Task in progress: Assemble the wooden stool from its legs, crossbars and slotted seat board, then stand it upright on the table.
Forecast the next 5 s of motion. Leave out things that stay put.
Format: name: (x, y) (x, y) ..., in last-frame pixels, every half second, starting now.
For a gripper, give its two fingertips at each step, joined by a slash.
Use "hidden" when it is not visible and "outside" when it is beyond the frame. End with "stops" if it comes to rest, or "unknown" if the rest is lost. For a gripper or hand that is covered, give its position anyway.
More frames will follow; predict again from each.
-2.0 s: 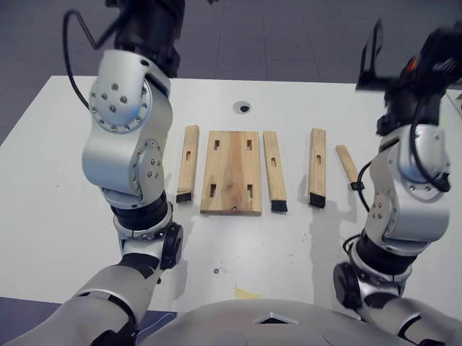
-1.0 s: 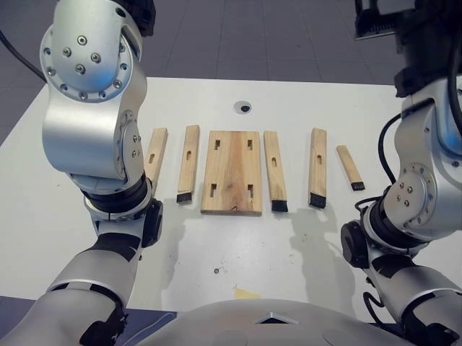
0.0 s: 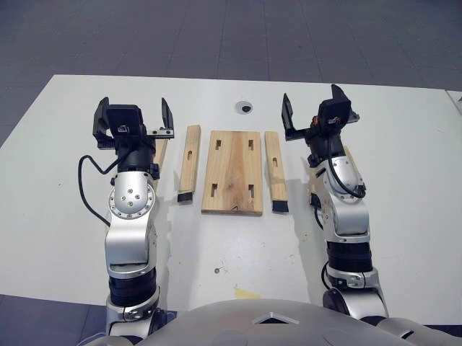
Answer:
left gripper: (106, 98)/(163, 98) (127, 98)/(180, 103) (143, 99)/(193, 109) (146, 105)/(194, 114) (149, 110)/(196, 120) (151, 114)/(197, 123) (148, 112)/(194, 120) (138, 109)/(187, 115) (131, 111)/(180, 116) (120, 111)/(169, 116) (131, 112)/(178, 118)
right gripper: (285, 94)/(334, 84) (294, 108)/(341, 102) (300, 122)/(346, 119) (298, 134)/(341, 131) (295, 146)/(336, 143) (298, 155)/(339, 154) (299, 151)/(341, 150) (294, 135)/(335, 131) (295, 131)/(338, 128) (306, 133)/(350, 131) (303, 136)/(346, 135)

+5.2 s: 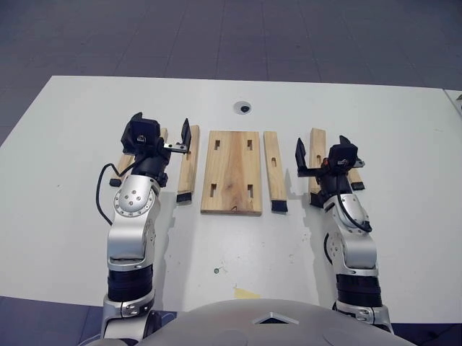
short wooden crossbar with two black ends: (124, 164) (124, 164) (124, 164) (124, 164) (124, 164) (123, 160) (120, 150) (116, 141) (175, 89) (262, 90) (273, 108)
left gripper: (141, 113)/(187, 119) (92, 136)/(139, 137) (93, 166)/(134, 169) (103, 158)/(145, 160) (103, 161)/(143, 162) (104, 158)/(139, 160) (106, 149)/(130, 150) (108, 139)/(121, 140) (166, 87)/(181, 93) (253, 86)/(267, 99) (266, 103)/(278, 117)
right gripper: (299, 138)/(341, 136) (297, 140)/(339, 138) (303, 142)/(346, 141) (307, 143)/(350, 143) (308, 146)/(351, 147) (310, 147)/(353, 148) (313, 142)/(356, 144) (315, 138)/(359, 140) (300, 103)/(326, 113) (274, 75)/(277, 92) (276, 79)/(281, 98)

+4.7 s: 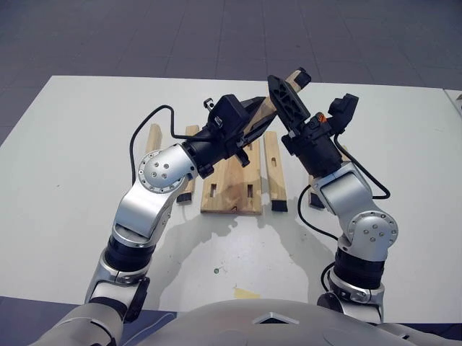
short wooden crossbar with two black ends: (273, 103) (274, 112) (275, 109) (300, 104) (315, 118) (310, 135) (304, 139) (297, 144) (301, 147) (307, 150) (307, 151)
slotted wooden leg with black tip: (275, 171) (275, 171) (275, 171) (275, 171) (275, 171) (275, 171) (276, 171) (278, 171) (287, 173) (294, 175) (296, 176)
left gripper: (265, 97)/(276, 113) (267, 107)/(279, 120) (267, 104)/(279, 119) (263, 55)/(281, 84) outside (186, 9)/(242, 45) (167, 51)/(222, 71) (149, 94)/(202, 98) (148, 101)/(200, 103) stops
right gripper: (270, 76)/(278, 100) (279, 81)/(282, 96) (281, 86)/(284, 96) (311, 82)/(313, 91) (323, 99)/(325, 107) (313, 118)/(317, 123) (307, 123)/(313, 128) (301, 129)/(308, 132) (301, 133)/(310, 135) (309, 130)/(321, 130) (320, 96)/(343, 97)

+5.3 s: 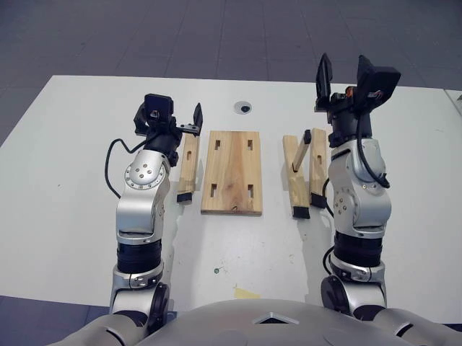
short wooden crossbar with two black ends: (301, 151) (304, 151) (306, 151) (307, 151) (298, 151) (301, 151) (304, 151) (308, 133) (312, 112) (307, 101) (290, 107)
slotted wooden leg with black tip: (296, 176) (296, 176) (296, 176) (296, 176) (294, 176) (296, 176) (296, 176) (295, 154) (294, 126) (285, 110) (265, 114)
left gripper: (147, 102)/(199, 103) (147, 105)/(198, 105) (148, 107)/(199, 107) (151, 108)/(201, 108) (152, 110)/(202, 110) (153, 111)/(204, 112) (155, 113)/(205, 113) (163, 103)/(209, 101) (172, 89)/(214, 85) (184, 81)/(218, 75) (199, 81)/(223, 75)
right gripper: (325, 53)/(362, 55) (309, 57)/(353, 58) (300, 67)/(345, 67) (299, 86)/(339, 86) (275, 156)/(308, 149) (275, 172)/(307, 168) (282, 178)/(307, 175) (285, 163)/(308, 159) (287, 142)/(310, 136) (282, 132)/(304, 124) (265, 138)/(286, 128)

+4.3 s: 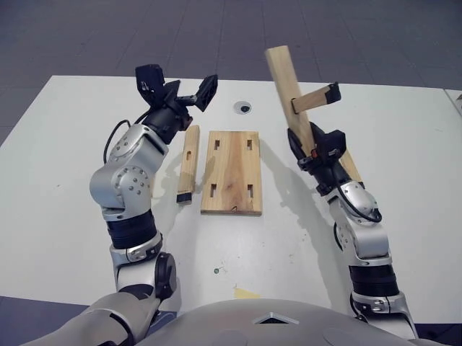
short wooden crossbar with two black ends: (314, 99) (297, 104) (280, 110) (267, 115) (208, 89) (222, 85) (225, 87) (222, 93) (216, 109) (209, 124) (206, 138)
wooden seat board with four slots: (232, 172) (232, 172) (232, 172) (232, 172) (232, 172) (230, 164) (244, 156) (241, 159) (236, 160) (232, 160) (228, 161)
slotted wooden leg with black tip: (293, 109) (273, 113) (252, 117) (237, 120) (167, 78) (180, 68) (184, 70) (180, 77) (176, 94) (172, 111) (170, 125)
left gripper: (178, 81)/(217, 75) (193, 81)/(221, 75) (208, 80)/(225, 74) (220, 80)/(230, 74) (144, 47)/(166, 43) (163, 39)/(183, 34) (167, 41)/(188, 36) (164, 49)/(184, 44) (159, 66)/(178, 62) (153, 83)/(171, 79) (151, 99)/(168, 95)
right gripper: (289, 129)/(310, 123) (271, 135)/(293, 127) (254, 142)/(276, 131) (242, 147)/(263, 133) (248, 155)/(274, 137) (227, 165)/(247, 137) (253, 158)/(278, 142) (278, 181)/(311, 164) (273, 182)/(305, 165) (268, 182)/(299, 165) (263, 182)/(294, 165)

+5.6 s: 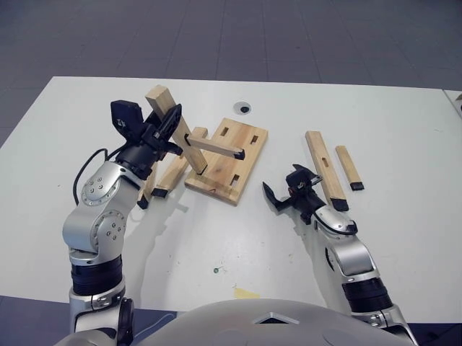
short wooden crossbar with two black ends: (214, 147) (212, 156) (212, 154) (212, 152) stops
slotted wooden leg with black tip: (149, 165) (149, 165) (149, 165) (149, 165) (149, 165) (150, 165) (150, 165) (149, 165) (147, 167) (146, 164) (147, 147)
left gripper: (164, 107)/(180, 105) (161, 120)/(178, 118) (146, 131)/(172, 130) (132, 141)/(165, 143) (123, 158)/(160, 161) (129, 161)/(156, 162) (136, 164)/(153, 163) (139, 167)/(151, 165) (135, 171)/(153, 171) (133, 170)/(154, 171) (134, 154)/(154, 155)

